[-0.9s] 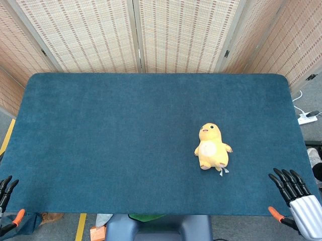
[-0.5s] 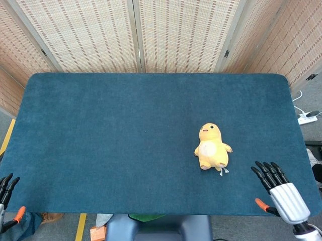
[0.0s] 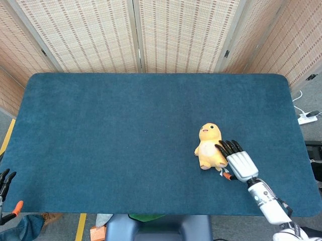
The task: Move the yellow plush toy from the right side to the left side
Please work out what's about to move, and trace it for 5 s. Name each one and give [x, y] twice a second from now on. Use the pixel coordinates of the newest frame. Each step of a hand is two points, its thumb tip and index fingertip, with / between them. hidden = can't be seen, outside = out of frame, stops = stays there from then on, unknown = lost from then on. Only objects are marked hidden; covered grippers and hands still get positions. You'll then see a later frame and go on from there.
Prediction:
yellow plush toy: [212, 148] [205, 150] [159, 161] [137, 165] [139, 166] [139, 166] [139, 166] [137, 165] [96, 163] [71, 171] [73, 170]
left robot hand: [22, 201]/[16, 172] [22, 199]/[16, 170] [21, 200]/[15, 170] [21, 201]/[16, 172] [46, 203]/[46, 173] [99, 198]/[110, 170] [134, 193]/[152, 167] [142, 185]/[154, 166] [108, 179]/[115, 161] [82, 183]/[88, 164] [87, 187]/[92, 162]
right robot hand: [224, 174]/[215, 145] [214, 166]/[205, 145] [172, 177]/[157, 157] [150, 180]/[131, 157] [189, 186]/[175, 157] [251, 197]/[252, 162] [271, 198]/[277, 161] [272, 198]/[279, 161] [269, 201]/[273, 165] [261, 201]/[264, 165] [259, 202]/[262, 166]

